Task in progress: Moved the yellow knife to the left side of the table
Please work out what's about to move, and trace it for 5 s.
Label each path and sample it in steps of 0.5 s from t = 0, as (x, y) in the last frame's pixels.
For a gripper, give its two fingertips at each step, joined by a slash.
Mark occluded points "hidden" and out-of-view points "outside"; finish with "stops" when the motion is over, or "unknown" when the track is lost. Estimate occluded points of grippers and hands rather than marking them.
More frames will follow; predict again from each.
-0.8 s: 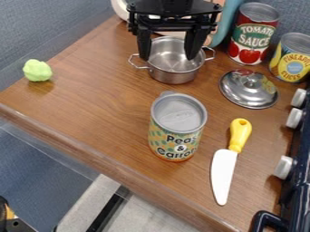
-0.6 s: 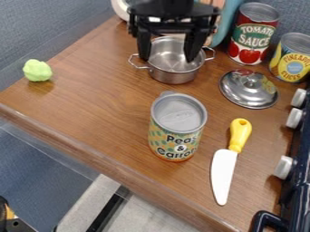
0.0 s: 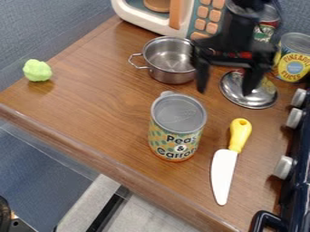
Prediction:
toy knife with yellow handle and white blade: (230, 160) (230, 159) (230, 157) (230, 154) (230, 152) (222, 66) (157, 13) (92, 20) (91, 33) (90, 45) (88, 58)
black robot gripper: (201, 92)/(246, 95) (218, 116)/(261, 122) (220, 122)/(256, 128) (222, 128)/(251, 133) (224, 134)/(246, 139) (214, 52)/(236, 54) (148, 3)/(168, 7) (86, 11)/(105, 13) (83, 23)/(107, 26) (81, 36)/(108, 39) (78, 49)/(110, 52)

